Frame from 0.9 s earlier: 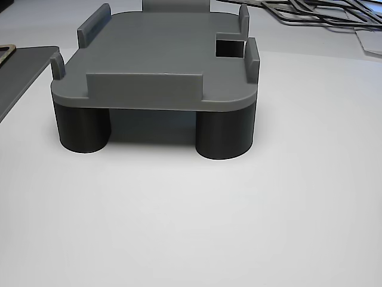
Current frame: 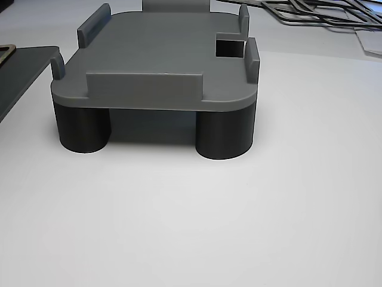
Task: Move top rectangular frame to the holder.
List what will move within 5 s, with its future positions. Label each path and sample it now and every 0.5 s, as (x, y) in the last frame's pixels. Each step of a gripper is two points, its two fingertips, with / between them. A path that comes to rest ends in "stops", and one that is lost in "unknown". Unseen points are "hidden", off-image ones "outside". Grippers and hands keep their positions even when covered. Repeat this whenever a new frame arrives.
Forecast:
tan rectangular frame: (3, 55) (3, 55) (3, 55) (3, 55) (3, 54) (3, 54) (4, 48) (12, 20) (38, 8) (76, 5) (113, 3)

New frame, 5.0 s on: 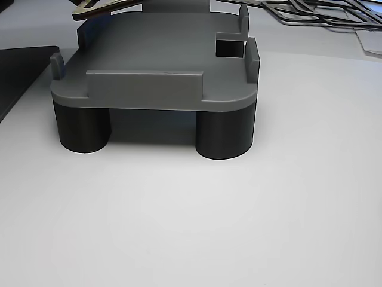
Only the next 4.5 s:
tan rectangular frame: (113, 3) (144, 9) (174, 15) (170, 26) (166, 37) (162, 45) stops
black robot gripper: (80, 7)/(91, 5) (79, 24)/(92, 22) (77, 41)/(93, 39) (64, 43)/(94, 41) (52, 44)/(95, 42) (42, 45)/(95, 43) outside outside outside outside

